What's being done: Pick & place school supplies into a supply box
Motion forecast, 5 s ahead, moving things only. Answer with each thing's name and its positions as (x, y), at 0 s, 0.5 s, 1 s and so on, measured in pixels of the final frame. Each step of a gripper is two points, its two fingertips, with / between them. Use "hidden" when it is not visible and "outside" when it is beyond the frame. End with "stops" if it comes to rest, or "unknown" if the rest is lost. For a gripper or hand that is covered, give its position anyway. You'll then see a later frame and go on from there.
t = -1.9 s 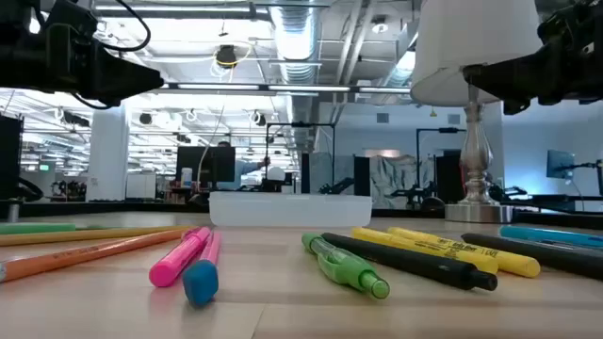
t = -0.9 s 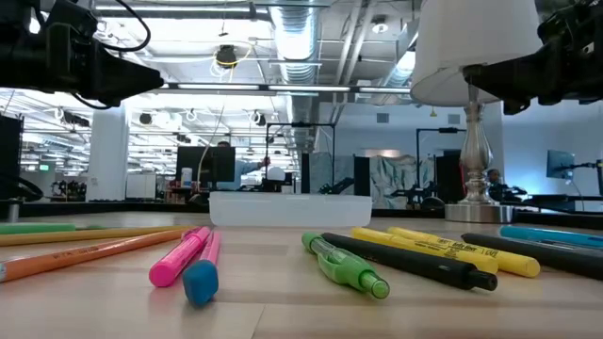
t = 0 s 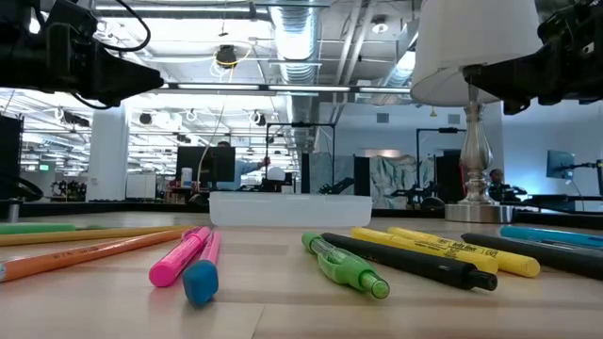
robot's left gripper: (162, 83)/(159, 78) (162, 83)/(159, 78) (162, 83)/(159, 78) (161, 78)/(155, 69) (149, 11)/outside outside outside (127, 46)/(91, 37) (124, 49)/(87, 42) (139, 53)/(108, 51) (139, 54)/(109, 50)
robot's right gripper: (480, 74)/(472, 81) (480, 74)/(472, 81) (479, 72)/(471, 78) (481, 48)/(473, 57) outside outside outside (335, 80)/(341, 89) (387, 140)/(397, 148) (435, 153)/(447, 162) (476, 191)/(488, 197)

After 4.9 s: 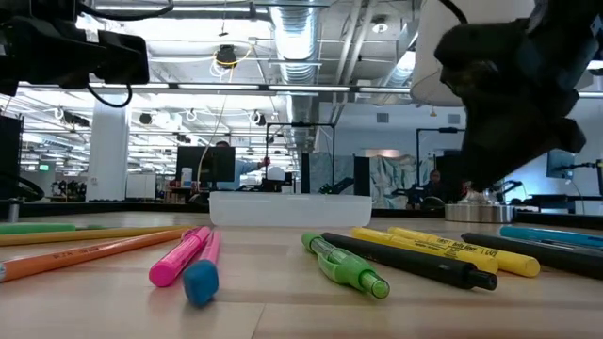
blue pen: (562, 237) (562, 237) (561, 237) (560, 237) (560, 237) (558, 237) (555, 236) (528, 219) (433, 170) (335, 150) (310, 179)
robot's left gripper: (139, 53)/(109, 50) (139, 55)/(109, 51) (140, 56)/(110, 52) (140, 58)/(110, 54) (141, 58)/(111, 54) (144, 61)/(115, 58) (144, 62)/(115, 58) (143, 63)/(115, 59) (143, 63)/(115, 59) (143, 65)/(114, 61) (144, 72)/(116, 68)
robot's right gripper: (463, 182)/(475, 190) (510, 202)/(523, 208) (524, 207)/(540, 212) (555, 253)/(571, 255) (570, 257)/(581, 257) (552, 252)/(556, 251) (540, 250)/(544, 249) (494, 225)/(497, 224) (405, 159)/(407, 159) (306, 142)/(307, 142) (301, 180)/(303, 178)

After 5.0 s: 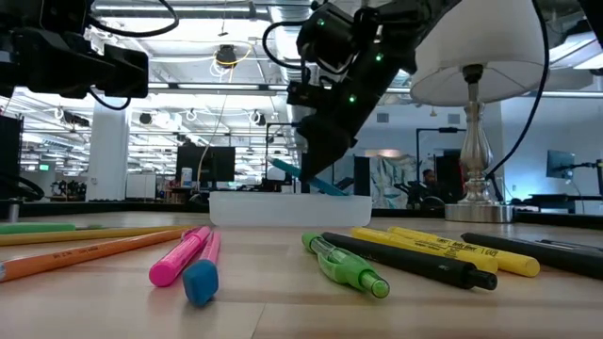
green-handled scissors: (57, 228) (57, 228) (57, 228) (53, 229) (49, 229) (45, 230) (45, 230) (51, 231) (57, 232) (70, 232) (75, 230)
pink highlighter: (181, 256) (181, 256) (181, 256) (181, 256) (181, 256) (181, 256) (181, 256) (177, 256) (173, 257) (168, 257) (163, 257)
yellow pencil: (87, 234) (87, 234) (87, 234) (87, 234) (87, 234) (87, 234) (87, 234) (85, 240) (83, 245) stops
robot's left gripper: (144, 72)/(116, 68) (157, 82)/(135, 75) (150, 130)/(131, 119) (107, 159)/(76, 149) (9, 223)/outside outside outside outside outside (18, 234)/outside (42, 229)/(11, 240)
robot's right gripper: (301, 180)/(303, 178) (296, 164)/(303, 159) (314, 83)/(317, 78) (362, 92)/(363, 89) (375, 89)/(377, 88) stops

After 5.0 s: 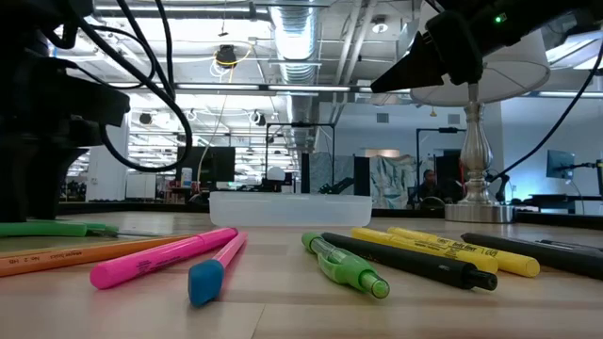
green-handled scissors: (75, 230) (93, 229) (97, 227) (100, 226) (101, 213) (130, 189) (202, 149) (250, 133) (263, 153) (277, 173) (285, 186)
robot's left gripper: (42, 229)/(11, 240) (34, 234)/(18, 239) (42, 227)/(31, 233) (45, 226)/(34, 232) (50, 224)/(40, 230) (53, 189)/(42, 196) (150, 134)/(147, 142) (234, 150)/(235, 154) (247, 173)/(248, 175) (258, 184)/(257, 187) (251, 193)/(250, 198)

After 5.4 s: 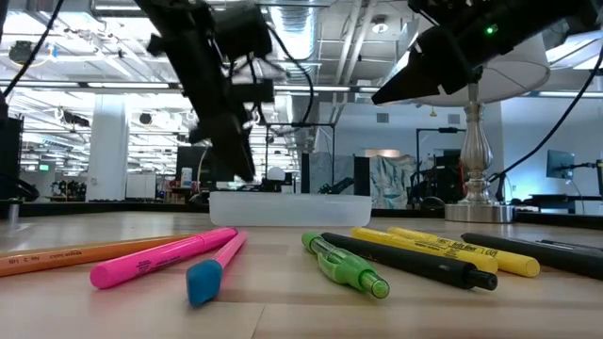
slim black pen: (582, 248) (582, 248) (582, 248) (582, 248) (582, 248) (582, 248) (582, 248) (588, 246) (592, 246) (594, 246) (598, 245)
robot's left gripper: (253, 173)/(250, 180) (202, 89)/(181, 87) (159, 86)/(141, 87) (153, 61)/(135, 60) (154, 57)/(136, 56) (153, 57)/(136, 57) (153, 58)/(136, 57) (153, 61)/(135, 61) (153, 58)/(135, 58) stops
robot's right gripper: (373, 100)/(376, 98) (396, 115)/(398, 119) (432, 107)/(434, 122) (533, 157)/(543, 164) (601, 184)/outside outside outside outside outside outside outside

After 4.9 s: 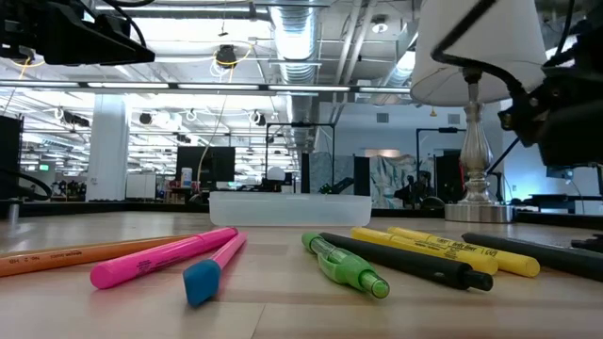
slim black pen: (596, 246) (596, 211) (515, 181) (382, 168) (312, 168) (301, 177) hidden hidden hidden hidden hidden
robot's left gripper: (154, 55)/(136, 54) (154, 55)/(137, 53) (154, 54)/(137, 52) (154, 54)/(137, 52) (153, 58)/(136, 53) (157, 71)/(140, 67) (159, 70)/(142, 65) (160, 70)/(145, 63) (159, 94)/(135, 82) (146, 158)/(89, 148) (155, 208)/(96, 210)
robot's right gripper: outside outside (562, 165)/(564, 164) (370, 163)/(371, 163) (305, 171)/(306, 170) (297, 174)/(299, 172) (308, 155)/(314, 152) (414, 142)/(423, 137) (524, 164)/(536, 156) (527, 152)/(541, 145) (520, 150)/(534, 143)

